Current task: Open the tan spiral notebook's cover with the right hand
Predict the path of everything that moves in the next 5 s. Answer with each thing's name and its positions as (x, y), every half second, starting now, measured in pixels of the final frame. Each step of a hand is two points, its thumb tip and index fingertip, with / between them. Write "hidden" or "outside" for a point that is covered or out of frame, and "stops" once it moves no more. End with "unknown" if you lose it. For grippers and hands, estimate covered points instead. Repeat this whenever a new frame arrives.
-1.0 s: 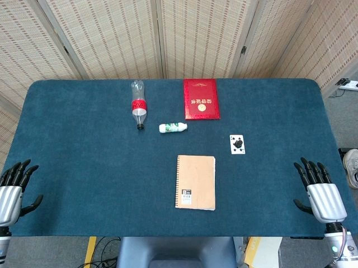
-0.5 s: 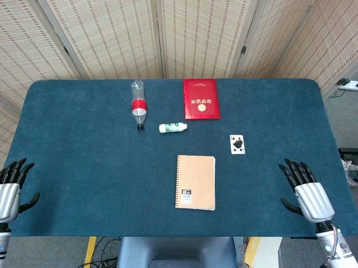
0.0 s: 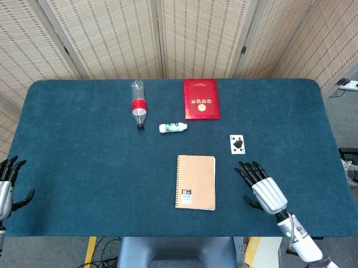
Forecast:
tan spiral notebook: (195, 183) (195, 183) (195, 183) (195, 183) (195, 183) (195, 182) (195, 182) (194, 180) (176, 181) stops
left robot hand: (34, 190)/(25, 161) (29, 189)/(20, 160) (25, 187)/(13, 158) (22, 186)/(10, 157) (19, 186)/(6, 157) (14, 186)/(2, 157) outside outside outside outside outside
right robot hand: (244, 196)/(235, 169) (231, 189)/(223, 163) (222, 190)/(213, 164) (218, 189)/(208, 163) (215, 188)/(207, 162) (212, 186)/(204, 161) (205, 182)/(195, 155) (184, 174)/(171, 146) (156, 175)/(143, 150) (157, 175)/(144, 150) (204, 171)/(195, 143)

